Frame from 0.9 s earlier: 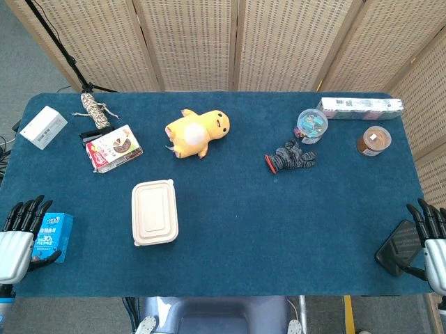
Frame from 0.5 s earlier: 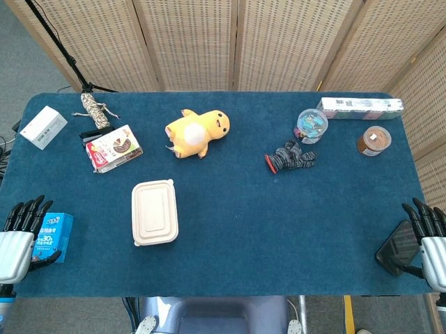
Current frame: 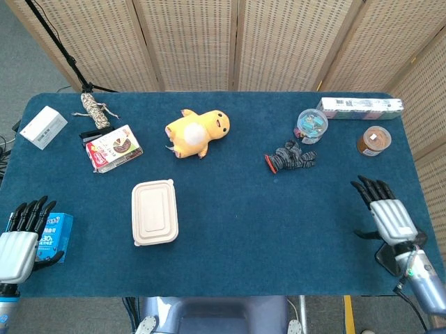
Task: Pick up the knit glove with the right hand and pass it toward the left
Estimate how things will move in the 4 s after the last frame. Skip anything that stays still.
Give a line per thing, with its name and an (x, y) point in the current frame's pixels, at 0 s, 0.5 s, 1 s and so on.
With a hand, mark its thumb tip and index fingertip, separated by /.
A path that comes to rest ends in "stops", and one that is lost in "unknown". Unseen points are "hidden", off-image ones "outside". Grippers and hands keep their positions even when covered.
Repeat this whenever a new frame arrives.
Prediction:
grey knit glove with red cuff: (291, 158) (291, 158) (291, 158) (289, 158) (286, 161) (272, 169) (248, 180) (228, 188) (223, 188)
left robot hand: (63, 252)/(55, 202) (62, 246)/(53, 196) (59, 243)/(48, 193) (56, 241)/(43, 191) (60, 242)/(49, 191) (76, 239)/(77, 188) (109, 238)/(128, 190) (142, 238)/(171, 196) (160, 237)/(190, 197)
right robot hand: (354, 232)/(351, 182) (318, 196)/(312, 152) (303, 182)/(297, 141) (294, 175)/(290, 143) (291, 173)/(288, 147) (277, 179)/(274, 154) (253, 191)/(250, 165) (234, 199)/(231, 171) (229, 200)/(227, 172)

